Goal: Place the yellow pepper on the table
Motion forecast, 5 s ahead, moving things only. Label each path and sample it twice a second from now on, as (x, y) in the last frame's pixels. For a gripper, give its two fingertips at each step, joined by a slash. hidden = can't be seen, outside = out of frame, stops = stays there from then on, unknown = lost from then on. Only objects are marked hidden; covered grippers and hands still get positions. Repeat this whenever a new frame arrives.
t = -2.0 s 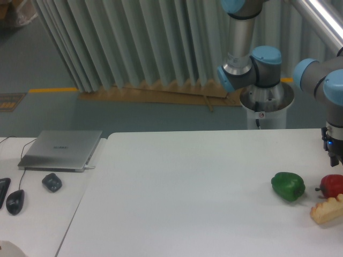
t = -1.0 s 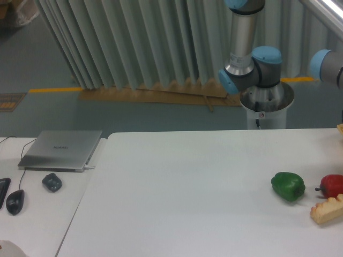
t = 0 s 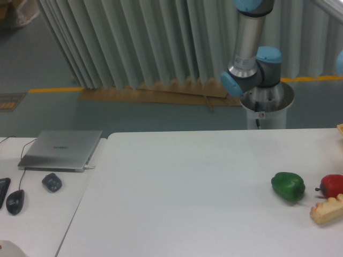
gripper: (308, 90)/(299, 68) (315, 90)/(309, 68) (323, 88)/(319, 66) (322, 88)/(319, 66) (313, 93)/(311, 70) (312, 92)/(309, 69) (312, 92)/(309, 70) (310, 89)/(309, 74) (308, 86)/(307, 71) (301, 81)/(297, 66) (291, 88)/(283, 74)

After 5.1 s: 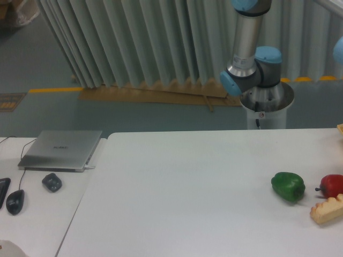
yellow bell pepper: hidden (333, 168) (321, 178) (314, 188) (306, 193) (305, 198) (306, 205) (303, 207) (298, 206) (295, 205) (293, 204)
gripper: (288, 90)/(280, 76) (269, 106)/(258, 93) (254, 124)/(241, 111) (252, 133)/(239, 121) (245, 137)/(232, 125) (247, 147)/(235, 135) (248, 153)/(235, 140) (247, 150)/(234, 139) (242, 153)/(229, 142) (238, 154)/(226, 142) (235, 150)/(223, 138)

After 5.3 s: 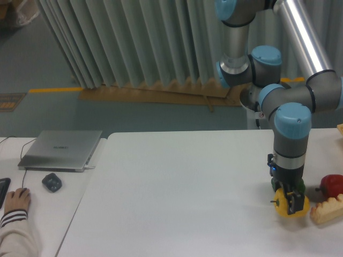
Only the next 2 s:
yellow bell pepper: (292, 203) (288, 212) stops
gripper: (234, 150)/(220, 137) (236, 150)/(216, 131) (239, 147)/(218, 128) (252, 122)/(231, 103) (243, 102)/(225, 81)

